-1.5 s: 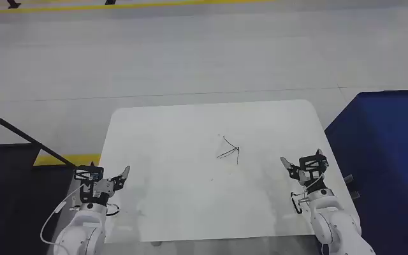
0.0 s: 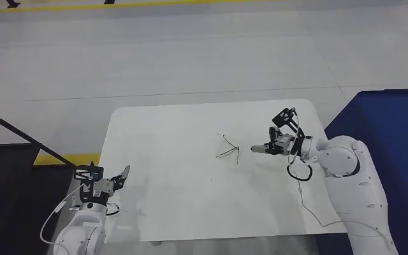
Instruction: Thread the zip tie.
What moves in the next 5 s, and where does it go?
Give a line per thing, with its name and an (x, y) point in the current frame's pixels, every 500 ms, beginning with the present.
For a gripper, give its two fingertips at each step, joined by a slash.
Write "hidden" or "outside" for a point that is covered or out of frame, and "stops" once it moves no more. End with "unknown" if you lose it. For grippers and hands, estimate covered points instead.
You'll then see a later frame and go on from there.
black zip tie: (230, 143) (230, 143) (230, 143) (230, 143) (230, 143) (230, 143) (231, 142) (231, 143) (230, 147) (229, 152) (228, 154)
clear plastic box of zip ties: (228, 150) (228, 150) (228, 150) (228, 150) (228, 150) (228, 150) (229, 150) (229, 150) (228, 153) (228, 156) (228, 159)
robot's right gripper: (250, 151)/(269, 134) (243, 134)/(265, 114) (238, 143)/(255, 116) (228, 142)/(236, 124) (223, 144)/(227, 133) (223, 141)/(225, 136) (224, 138)/(224, 138) (225, 137)/(225, 137) (224, 144)/(225, 141) (222, 148)/(223, 141) (223, 153)/(224, 146)

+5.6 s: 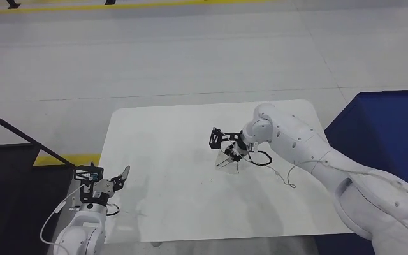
black zip tie: (228, 154) (228, 154) (228, 153) (226, 152) (227, 152) (227, 153) (220, 157) (210, 170) (201, 183) (205, 192) (205, 201)
robot's left gripper: (91, 163)/(131, 167) (91, 163)/(131, 167) (91, 163)/(131, 167) (91, 163)/(131, 167) (91, 163)/(131, 167) (91, 163)/(131, 167) (91, 163)/(131, 167) (100, 166)/(139, 172) (120, 173)/(152, 183) (145, 189)/(144, 185) (167, 211)/(160, 199)
robot's right gripper: (228, 163)/(229, 156) (228, 162)/(229, 155) (227, 161)/(228, 156) (222, 154)/(222, 148) (223, 154)/(223, 151) (222, 153)/(222, 153) (216, 159)/(216, 159) (201, 178)/(200, 178) (196, 184)/(196, 184) (206, 195)/(206, 194) (197, 211)/(197, 210)

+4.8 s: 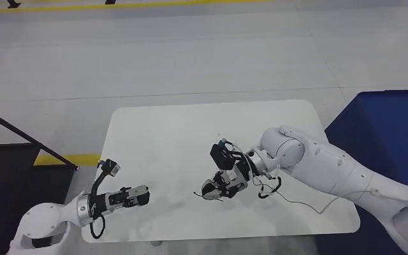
black zip tie: (208, 198) (201, 206) (193, 215) (187, 221) (183, 215) (179, 206) (183, 202) (179, 200) (179, 199) (180, 190) (189, 200)
robot's left gripper: (149, 194)/(147, 188) (173, 217)/(161, 205) (178, 217)/(170, 214) (177, 217)/(175, 217) (174, 212)/(174, 212) (164, 199)/(164, 199) (172, 198)/(172, 198) (165, 197)/(165, 197) (166, 197)/(166, 197) (161, 196)/(132, 195) (172, 192)/(144, 176)
robot's right gripper: (204, 199)/(204, 199) (192, 215)/(192, 215) (182, 222)/(181, 222) (180, 223)/(180, 223) (182, 221)/(179, 214) (202, 204)/(176, 188) (178, 206)/(168, 201) (172, 200)/(168, 198) (168, 200)/(168, 200) (173, 190)/(172, 190) (179, 201)/(179, 201)

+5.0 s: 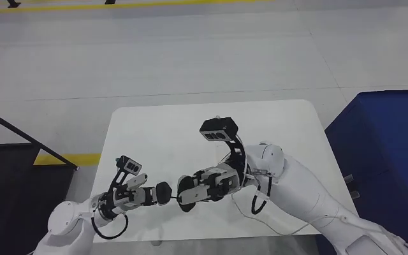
black zip tie: (189, 200) (194, 198) (228, 230) (273, 226) hidden hidden (274, 244) hidden hidden (258, 233) (262, 180)
robot's right gripper: (179, 201)/(179, 201) (188, 200)/(188, 200) (238, 252)/(237, 251) (248, 233)/(248, 231) outside outside (267, 239)/(266, 238) outside outside (228, 245)/(228, 243) (280, 248)/(278, 246)

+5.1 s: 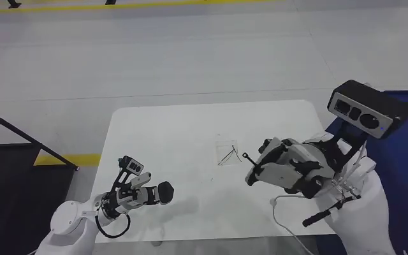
black zip tie: (263, 169) (304, 128) (304, 128) (315, 124) (325, 120) (334, 117) stops
robot's left gripper: (174, 191)/(148, 174) (174, 191)/(148, 174) (203, 193)/(203, 185) (215, 149)/(250, 159) (212, 144)/(249, 158) (221, 135)/(257, 153) (224, 140)/(243, 150) (244, 140)/(260, 142) (229, 144)/(266, 145) (229, 141)/(253, 146) (211, 135)/(245, 145)
robot's right gripper: (258, 174)/(257, 174) (301, 122)/(301, 122) (301, 122)/(301, 122) (331, 108)/(331, 108) stops

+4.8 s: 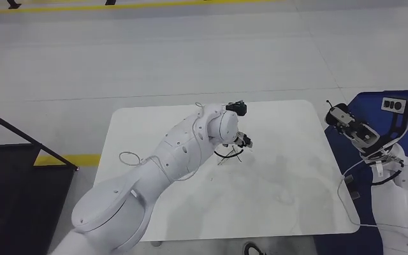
robot's left gripper: (227, 139)/(253, 145) (210, 141)/(240, 152) (216, 152)/(230, 157) (213, 155)/(227, 162) (217, 153)/(233, 159) (215, 155)/(230, 162) (219, 161)/(221, 162) (222, 158)/(222, 158) (213, 162)/(224, 168) (217, 168)/(219, 168) (226, 159)/(226, 159)

